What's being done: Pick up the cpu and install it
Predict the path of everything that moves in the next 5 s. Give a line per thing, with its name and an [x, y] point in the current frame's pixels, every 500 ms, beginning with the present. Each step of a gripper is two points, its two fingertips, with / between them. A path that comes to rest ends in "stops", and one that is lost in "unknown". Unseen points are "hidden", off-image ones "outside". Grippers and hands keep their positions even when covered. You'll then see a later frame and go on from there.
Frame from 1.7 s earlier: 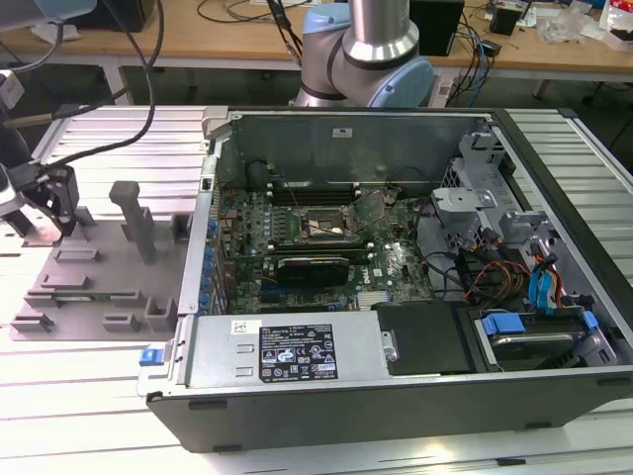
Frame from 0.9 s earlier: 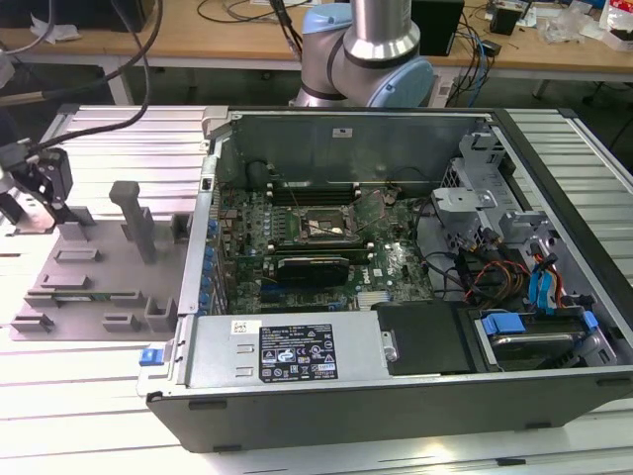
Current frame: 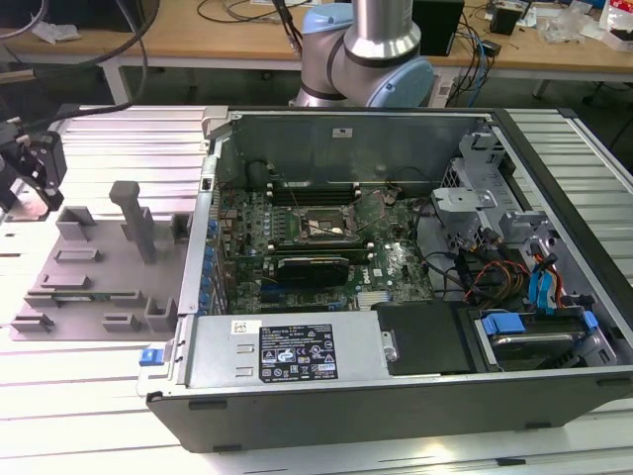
square silver CPU chip: [27, 206] [21, 192] [14, 178] [8, 162] [1, 146] [1, 141] [5, 139] [16, 139] [31, 139] [45, 139] [59, 139]
gripper: [61, 211]/[23, 213] [55, 201]/[17, 202] [49, 188]/[9, 189] [42, 173]/[1, 175] [32, 155]/outside [29, 149]/outside [42, 149]/outside [54, 149]/[11, 151] [66, 149]/[24, 150] [84, 149]/[41, 150] [99, 148]/[56, 150]

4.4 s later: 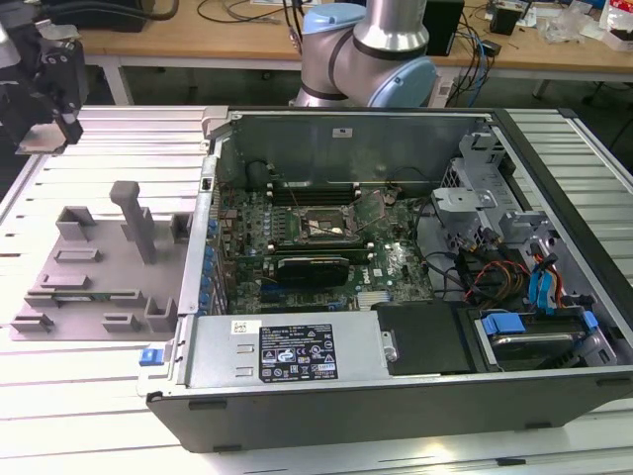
square silver CPU chip: [43, 139] [57, 139] [71, 139] [85, 139] [99, 139] [115, 139] [128, 139] [143, 138] [161, 138] [177, 138] [192, 138]
gripper: [81, 149]/[38, 150] [96, 148]/[53, 150] [111, 148]/[69, 150] [120, 148]/[78, 150] [133, 148]/[91, 149] [145, 148]/[103, 149] [158, 147]/[116, 149] [170, 147]/[129, 149] [189, 147]/[148, 149] [205, 147]/[164, 148] [220, 147]/[180, 148]

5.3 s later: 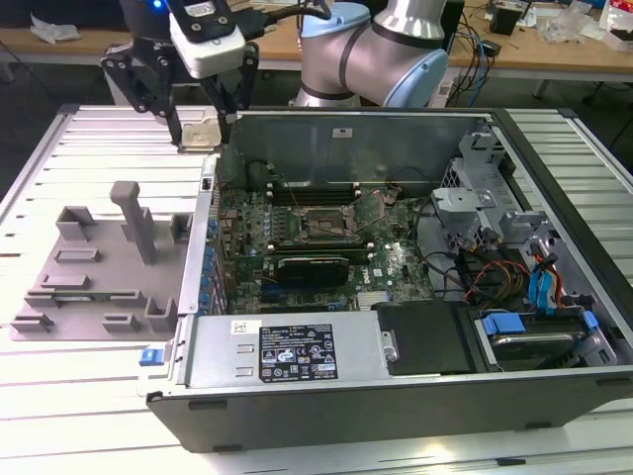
square silver CPU chip: [201, 138] [222, 138] [243, 138] [264, 138] [285, 138] [300, 139] [313, 140] [327, 141] [328, 148] [327, 155] [327, 158]
gripper: [229, 146]/[188, 148] [250, 146]/[211, 147] [267, 146]/[227, 147] [283, 146]/[243, 147] [308, 145]/[269, 147] [331, 145]/[292, 146] [347, 145]/[309, 146] [347, 148]/[309, 150] [346, 155]/[309, 157] [345, 161]/[308, 163] [345, 164]/[308, 165]

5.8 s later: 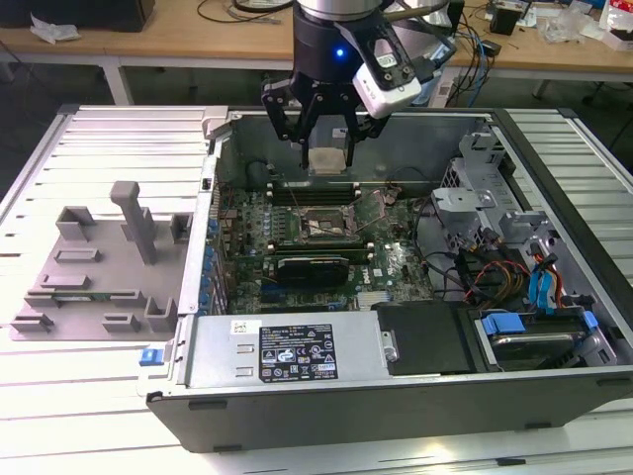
square silver CPU chip: [326, 161] [326, 162] [326, 164] [326, 166] [326, 168] [325, 169] [325, 170] [325, 173] [325, 175] stops
gripper: [344, 167]/[308, 168] [344, 167]/[308, 169] [344, 170]/[308, 171] [344, 172]/[308, 174] [343, 174]/[308, 176] [343, 175]/[308, 176] [343, 176]/[308, 177] [343, 178]/[307, 180] stops

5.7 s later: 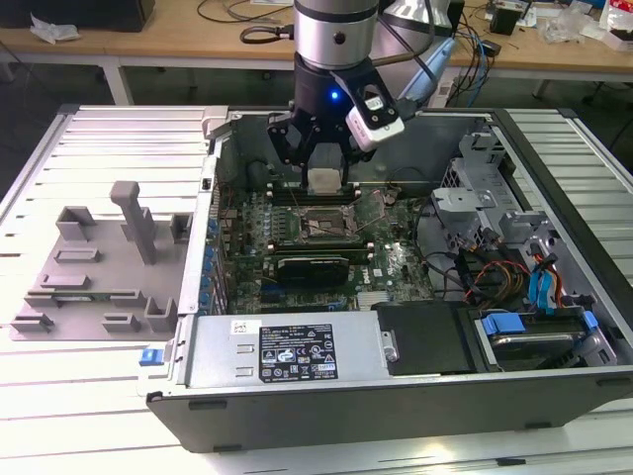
gripper: [340, 185]/[308, 187] [340, 185]/[308, 187] [340, 185]/[308, 187] [340, 186]/[308, 187] [341, 187]/[308, 186] [342, 189]/[310, 185] [342, 192]/[311, 184] [342, 194]/[312, 184] [342, 195]/[313, 183] stops

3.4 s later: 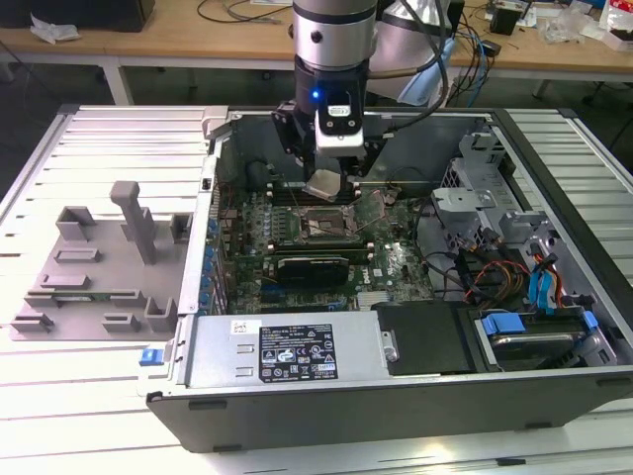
gripper: [342, 193]/[312, 184] [342, 195]/[313, 183] [341, 197]/[315, 183] [341, 199]/[317, 183] [340, 201]/[318, 183] [338, 203]/[320, 183] [336, 204]/[322, 183] [334, 206]/[324, 184] stops

